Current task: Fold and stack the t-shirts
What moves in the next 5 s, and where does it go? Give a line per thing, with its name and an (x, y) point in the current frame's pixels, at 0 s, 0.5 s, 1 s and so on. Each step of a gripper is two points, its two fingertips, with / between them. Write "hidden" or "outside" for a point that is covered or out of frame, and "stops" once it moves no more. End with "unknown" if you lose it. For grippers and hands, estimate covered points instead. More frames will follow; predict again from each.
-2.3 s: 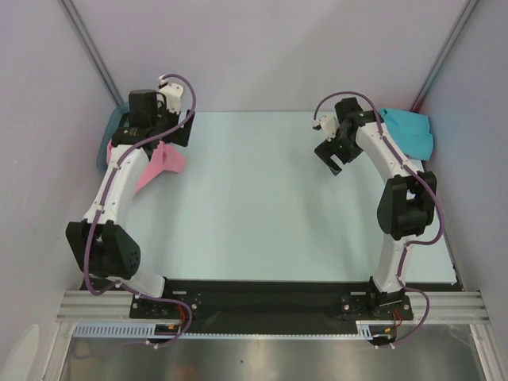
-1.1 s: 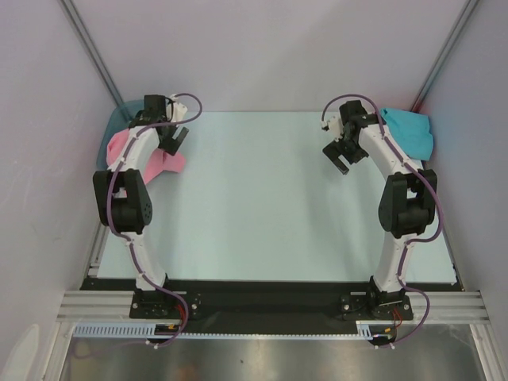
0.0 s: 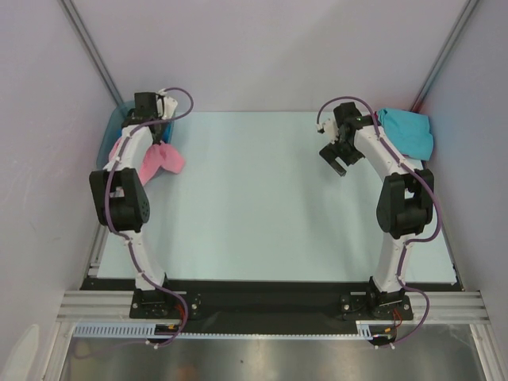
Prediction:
pink t-shirt: (148, 160) (194, 178) (241, 196) (246, 206) (245, 208) (245, 208) (245, 208) (245, 208) (243, 201) (242, 194) (244, 187)
robot's left gripper: (153, 138)/(153, 138) (219, 116)/(219, 116) (229, 126)/(229, 126) (215, 140)/(229, 162) (202, 145)/(218, 168) (196, 145)/(213, 166) (207, 169)/(219, 192) (211, 177)/(219, 198) (215, 158)/(215, 158) (208, 112)/(208, 112) (210, 100)/(210, 100)
robot's right gripper: (343, 174)/(362, 157) (341, 174)/(360, 157) (343, 177)/(362, 160) (343, 176)/(362, 159) (319, 196)/(332, 178) (305, 208)/(314, 189) (318, 197)/(328, 176) (326, 191)/(337, 169) (326, 189)/(337, 167) (323, 187)/(334, 165) (318, 183)/(330, 161)

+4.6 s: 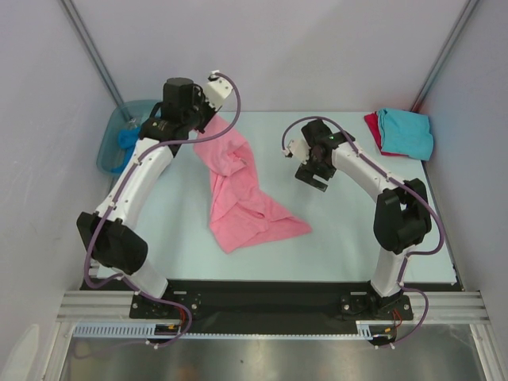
pink t-shirt: (242, 194) (244, 184) (266, 184) (277, 199) (280, 204) stops
robot's left gripper: (208, 112)/(208, 112) (222, 98)/(222, 98) (288, 105)/(288, 105) (309, 128)/(313, 158) (278, 137)/(282, 168) (239, 183)/(240, 210) (229, 162)/(237, 187) (215, 156)/(227, 178) (212, 154)/(226, 174) (210, 151)/(225, 171) (210, 149)/(226, 169)
robot's right gripper: (322, 187)/(334, 165) (317, 183)/(328, 161) (348, 159)/(367, 140) (396, 153)/(422, 143) (373, 155)/(396, 141) (333, 171)/(346, 149) (323, 210)/(324, 186) (317, 230)/(314, 207) (308, 224)/(307, 213) (307, 217)/(307, 215) (308, 226)/(307, 207)

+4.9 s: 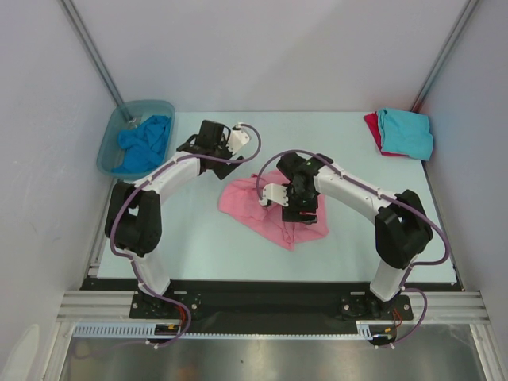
pink t-shirt: (280, 205) (280, 205) (279, 202) (285, 191) (294, 185) (287, 190) (287, 190) (287, 190) (287, 190) (286, 188) (272, 169)
robot's left gripper: (210, 150)/(226, 170) (210, 145)/(226, 165) (211, 145)/(227, 165) (212, 146)/(228, 165) (217, 150)/(232, 169) (228, 168)/(236, 191) (252, 181)/(254, 203) (259, 171)/(259, 171) (257, 162)/(260, 183) (260, 176)/(260, 176) (233, 118)/(233, 118)
robot's right gripper: (307, 224)/(306, 205) (309, 225)/(308, 225) (310, 188)/(310, 188) (357, 119)/(357, 119) (370, 103)/(370, 102) (346, 126)/(359, 104) (340, 156)/(355, 135) stops

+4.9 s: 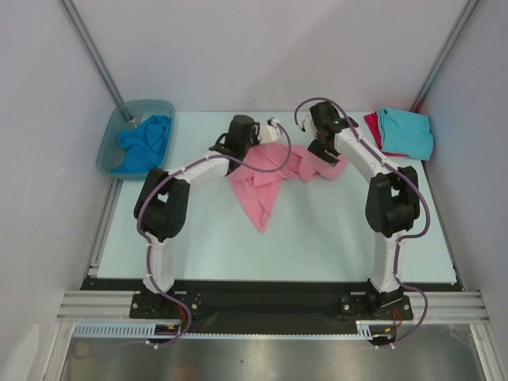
pink t-shirt: (276, 171) (246, 156) (246, 156) (246, 156) (246, 156) (246, 156) (246, 156) (246, 156) (246, 156) (246, 155) (242, 159)
robot's left gripper: (241, 129)/(241, 129) (203, 95)/(214, 114) (202, 113)/(215, 134) (183, 147)/(200, 166) (156, 147)/(176, 163) (190, 143)/(207, 162) (237, 164)/(247, 185) (254, 187)/(258, 209) (256, 177)/(259, 200) (257, 191)/(257, 191) (221, 189)/(221, 189)
robot's right gripper: (338, 159)/(353, 138) (336, 160)/(350, 139) (321, 171)/(334, 150) (290, 158)/(298, 137) (277, 168)/(282, 150) (290, 160)/(296, 145) (345, 141)/(358, 126) (349, 133)/(362, 117) (350, 131)/(363, 115) (349, 124)/(363, 108) (346, 124)/(360, 108)

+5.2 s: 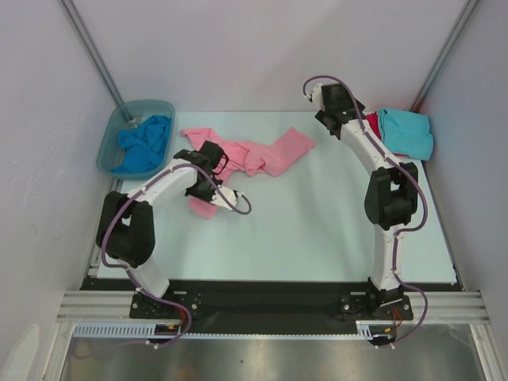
pink t-shirt: (240, 162) (231, 167) (231, 167) (231, 167) (231, 167) (233, 165) (240, 160) (244, 157) (255, 156) stops
robot's left gripper: (196, 193)/(196, 193) (181, 176)/(169, 198) (186, 146)/(184, 171) (167, 134)/(181, 157) (147, 140)/(171, 151) (146, 142)/(171, 152) (149, 143)/(174, 152) (149, 143)/(174, 152) (151, 142)/(176, 151) (159, 143)/(184, 152) (163, 147)/(187, 159)
robot's right gripper: (345, 124)/(358, 109) (337, 130)/(352, 113) (298, 174)/(306, 153) (273, 180)/(278, 159) (260, 185)/(262, 173) (271, 165)/(271, 165) (301, 120)/(301, 120) (317, 123)/(317, 123) (329, 129)/(329, 129) (330, 131)/(332, 120) (307, 139)/(316, 119)

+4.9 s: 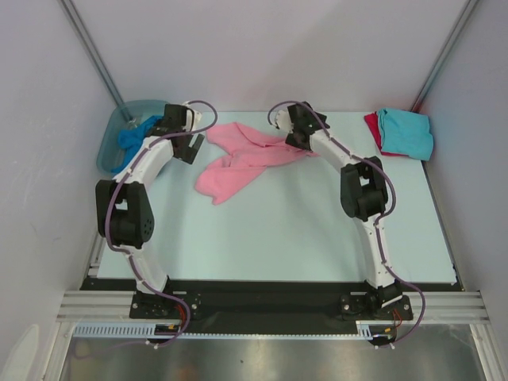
pink t-shirt: (256, 156) (256, 156) (256, 156) (256, 156) (256, 156) (256, 155) (256, 155) (264, 157) (273, 159) (283, 162) (294, 169)
robot's left gripper: (163, 147)/(187, 158) (169, 150)/(192, 163) (156, 148)/(181, 161) (154, 146)/(179, 158) (154, 146)/(179, 158) (154, 146)/(179, 158) (156, 145)/(180, 158) (163, 146)/(187, 159) (179, 143)/(199, 160) (196, 142)/(211, 163) (215, 154)/(223, 176)
robot's right gripper: (313, 142)/(321, 122) (274, 147)/(281, 128) (268, 157)/(273, 141) (255, 158)/(259, 141) (246, 144)/(250, 125) (265, 146)/(270, 129) (271, 143)/(271, 143) (307, 96)/(307, 96) (332, 116)/(332, 116) (346, 168)/(346, 168) (369, 183)/(369, 183)

